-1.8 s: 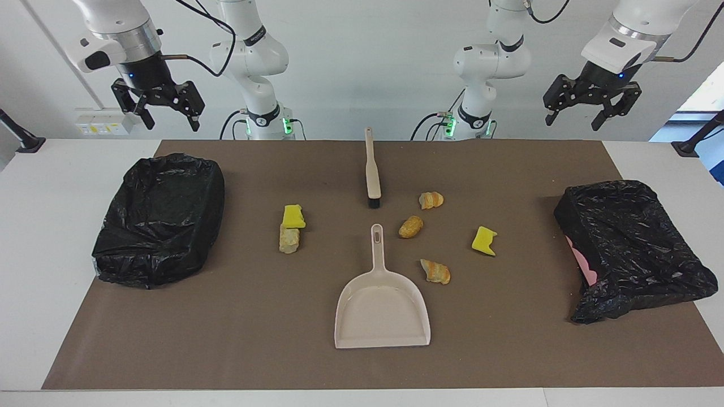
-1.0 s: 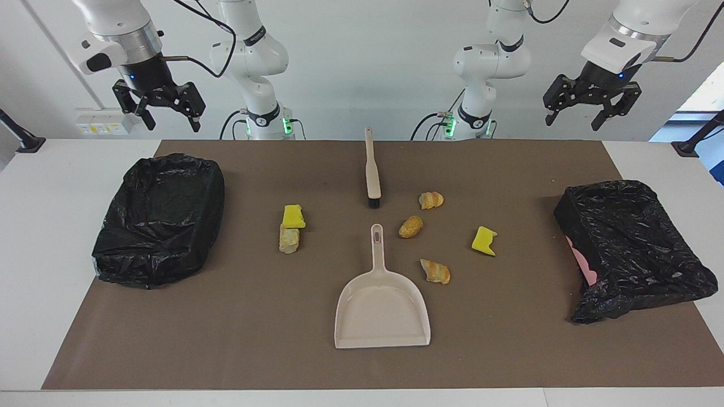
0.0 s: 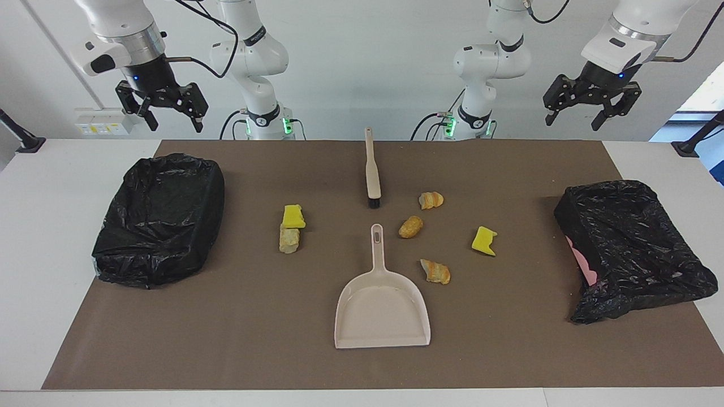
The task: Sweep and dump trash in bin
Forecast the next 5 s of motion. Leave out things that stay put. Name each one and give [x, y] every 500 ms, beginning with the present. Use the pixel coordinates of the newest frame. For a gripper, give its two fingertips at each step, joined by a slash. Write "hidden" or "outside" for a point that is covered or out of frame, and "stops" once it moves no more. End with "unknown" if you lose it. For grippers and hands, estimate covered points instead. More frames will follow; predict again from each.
robot's left gripper: [552, 122]/[594, 126] [552, 122]/[594, 126] [551, 122]/[593, 126] [551, 122]/[594, 126] [550, 122]/[593, 126] [538, 120]/[580, 125] [450, 121]/[486, 126] [372, 135]/[402, 138] [357, 144]/[383, 148] [356, 142]/[380, 144] [358, 143]/[379, 144]
robot's right gripper: [157, 128]/[198, 130] [157, 128]/[199, 130] [157, 128]/[199, 130] [158, 128]/[199, 130] [159, 129]/[200, 131] [159, 129]/[200, 130] [160, 128]/[201, 130] [165, 130]/[206, 131] [200, 156]/[242, 154] [238, 188]/[277, 188] [250, 205]/[289, 206]

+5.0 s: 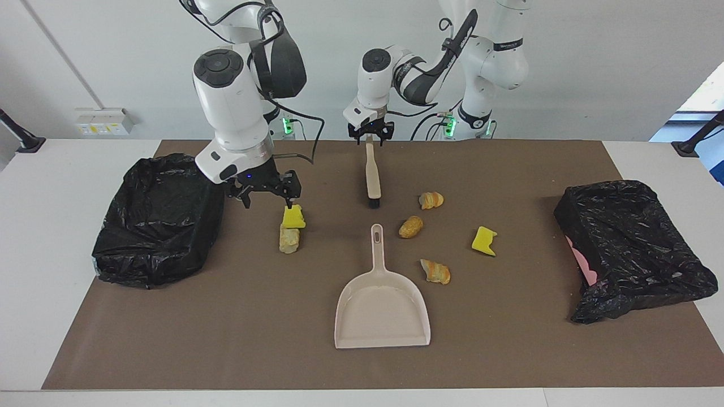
beige dustpan: [382, 296] [382, 296] [382, 296] [382, 296] [382, 296] [382, 296] [382, 296] [382, 296] [382, 297] [387, 300] [369, 283]
beige hand brush with black bristles: [372, 170] [373, 170] [376, 170] [407, 179] [460, 197] [511, 213] [522, 220] [510, 222] [481, 216] [467, 214] [478, 229]
notched yellow sponge piece: [484, 241] [484, 241] [484, 241] [484, 241] [484, 241] [484, 241] [484, 241] [484, 241] [464, 236] [446, 234] [443, 236]
robot's left gripper: [358, 143]/[379, 144] [362, 142]/[379, 143] [371, 141]/[378, 141] [390, 144]/[398, 143] [444, 166]/[452, 165] [488, 178]/[495, 176] [498, 184]/[506, 182] [493, 186]/[500, 185] [472, 181]/[480, 181] [454, 175]/[462, 176] [476, 186]/[484, 188]
robot's right gripper: [250, 205]/[289, 205] [267, 211]/[305, 211] [276, 216]/[314, 214] [270, 219]/[307, 215] [281, 219]/[318, 215] [337, 245]/[370, 238] [362, 255]/[393, 246] [361, 256]/[391, 248] [365, 256]/[388, 250] [369, 257]/[380, 254] [328, 245]/[339, 239]

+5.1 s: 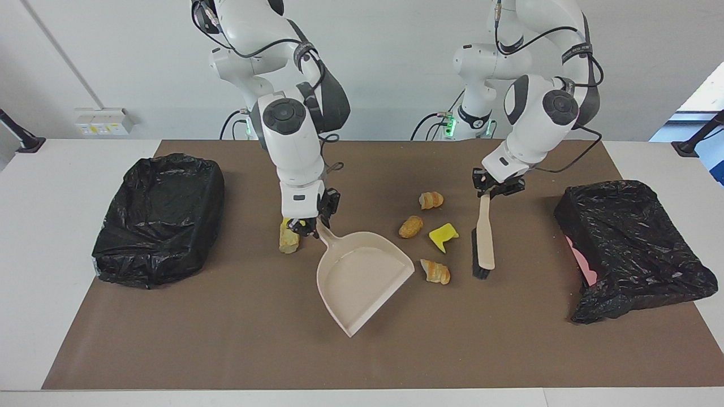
beige dustpan: [360, 275] [345, 237] [351, 224] [355, 223] stops
beige hand brush with black bristles: [483, 235] [483, 258] [464, 246] [446, 228] [458, 222] [426, 204] [401, 195] [422, 178] [426, 164] [410, 180] [381, 181]
notched yellow sponge piece: [443, 236] [443, 236] [443, 236] [430, 224] [431, 226] [401, 218] [377, 216] [373, 216] [373, 216] [373, 215] [357, 218]
oval brown bread piece: [411, 227] [411, 227] [411, 227] [409, 224] [408, 224] [382, 224] [358, 225] [354, 225] [354, 224] [353, 223] [348, 229]
small striped croissant piece: [431, 200] [431, 200] [431, 200] [431, 200] [431, 200] [428, 200] [426, 200] [425, 200] [425, 200] [414, 210] [377, 220]
larger striped croissant piece: [436, 271] [435, 271] [427, 266] [406, 254] stops
robot's left gripper: [481, 195]/[489, 197] [493, 224]/[502, 228] [483, 212]/[491, 216] [464, 194]/[471, 199] [462, 183]/[470, 185] [432, 172]/[440, 172] [392, 158]/[399, 159] [407, 143]/[414, 141] [400, 136]/[406, 132] [382, 158]/[387, 155] [366, 150]/[374, 150]
robot's right gripper: [316, 236]/[326, 228] [303, 216]/[307, 206] [312, 209]/[316, 199] stops

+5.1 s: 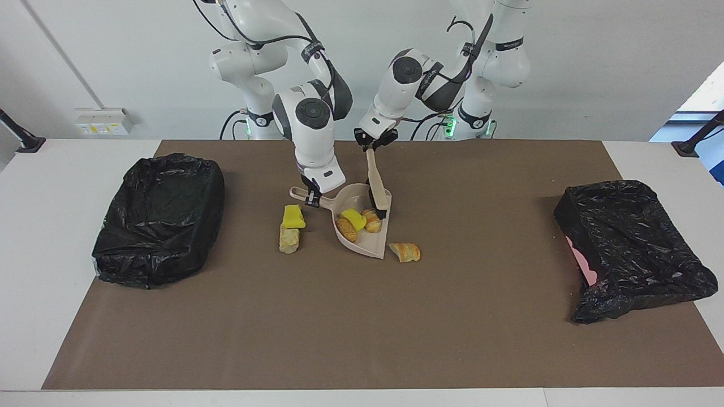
beige dustpan: [353, 218] [353, 218] [353, 218] [353, 218] [353, 218] [353, 218] [353, 218] [353, 218] [353, 218] [340, 218] [310, 216]
beige hand brush with black bristles: [377, 181] [400, 198] [426, 218] [413, 215] [383, 195] [386, 182] [404, 185] [402, 187] [393, 177] [399, 168] [389, 158]
notched yellow sponge piece: [354, 218] [355, 217] [355, 217] [354, 217] [352, 215] [351, 213] [351, 213] [350, 212] [348, 211] [334, 210] [305, 208]
oval brown bread piece: [347, 230] [347, 230] [347, 230] [347, 230] [347, 230] [347, 230] [347, 230] [347, 230] [348, 230] [335, 230] [305, 229]
small striped croissant piece: [371, 222] [373, 225] [373, 226] [372, 225] [372, 219] [379, 213] [385, 217] [379, 213] [367, 205] [354, 203] [327, 202]
larger striped croissant piece: [405, 252] [405, 252] [413, 257] [405, 254] [383, 245] [375, 242] [376, 242] [376, 242] [375, 242] [362, 241] [333, 240]
robot's left gripper: [364, 150]/[372, 150] [384, 163]/[391, 163] [423, 189]/[432, 189] [417, 182]/[425, 184] [382, 161]/[389, 163] [399, 143]/[408, 145] [411, 147]/[419, 149] [409, 154]/[416, 155] [390, 140]/[398, 142] [399, 132]/[407, 131] [378, 129]/[385, 128]
robot's right gripper: [316, 206]/[318, 197] [316, 206]/[319, 197] [316, 206]/[319, 197] [316, 206]/[319, 197] [316, 206]/[318, 197] [316, 206]/[319, 197] [316, 206]/[319, 197] [316, 206]/[318, 197] [316, 206]/[318, 197] [312, 207]/[315, 198] [273, 202]/[277, 193]

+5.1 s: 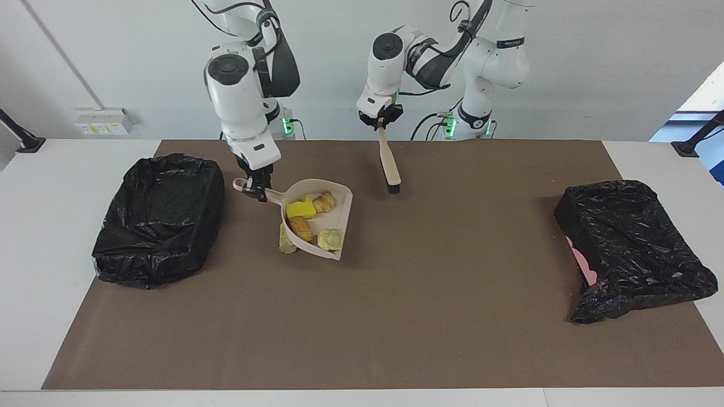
beige dustpan: [307, 216] [238, 189] [160, 173] [129, 178] [114, 176] [111, 169] [114, 150] [178, 166] [259, 201] [329, 235] [378, 258]
beige hand brush with black bristles: [388, 157] [374, 149] [370, 154] [369, 153] [368, 153] [368, 153] [368, 153] [368, 153] [368, 153] [368, 153] hidden
notched yellow sponge piece: [301, 208] [231, 181] [156, 165] [131, 171] [141, 177] [161, 183] [159, 190] stops
oval brown bread piece: [301, 228] [224, 200] [140, 184] [120, 189] [143, 194] [170, 202] [176, 205] stops
small striped croissant piece: [324, 202] [261, 178] [189, 164] [164, 171] [173, 180] [189, 184] [192, 184] hidden hidden [192, 184] [192, 184]
larger striped croissant piece: [329, 240] [250, 213] [161, 198] [137, 203] [155, 211] [173, 227] [175, 233] stops
robot's left gripper: [375, 129]/[382, 127] [362, 123]/[369, 122] [359, 131]/[369, 130] [354, 137]/[381, 135] [398, 154]/[430, 154] [499, 153]/[537, 153] [544, 136]/[586, 138] [549, 131]/[591, 136] [548, 128]/[590, 132] [549, 121]/[592, 126] [549, 121]/[592, 126]
robot's right gripper: [265, 201]/[269, 191] [188, 165]/[195, 156] [111, 146]/[121, 138] [71, 147]/[81, 140] [62, 148]/[70, 139] [63, 149]/[69, 139] [63, 124]/[69, 113] [130, 122]/[139, 114] [231, 155]/[243, 151] [313, 190]/[325, 189] [377, 214]/[389, 214]

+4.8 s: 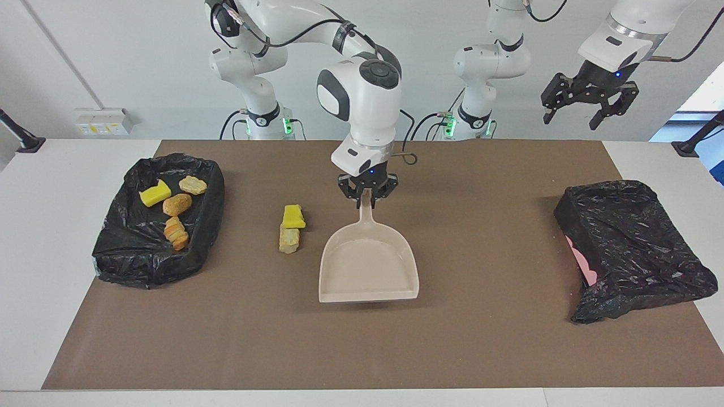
beige dustpan: [368, 253] [394, 267] [389, 271] stops
robot's left gripper: [549, 121]/[592, 126] [549, 121]/[592, 126] [549, 121]/[592, 126] [549, 121]/[592, 126] [549, 121]/[592, 126] [549, 121]/[592, 125] [522, 131]/[564, 135] [440, 164]/[478, 166] [400, 188]/[436, 190] [366, 215]/[399, 216] [353, 223]/[384, 222]
robot's right gripper: [359, 207]/[371, 206] [385, 224]/[396, 224] [375, 231]/[386, 230] [368, 231]/[379, 229] [353, 214]/[384, 210] [350, 157]/[381, 152] [346, 132]/[373, 125] [353, 138]/[378, 130] [357, 142]/[381, 135] [358, 141]/[380, 135] [364, 140]/[371, 138]

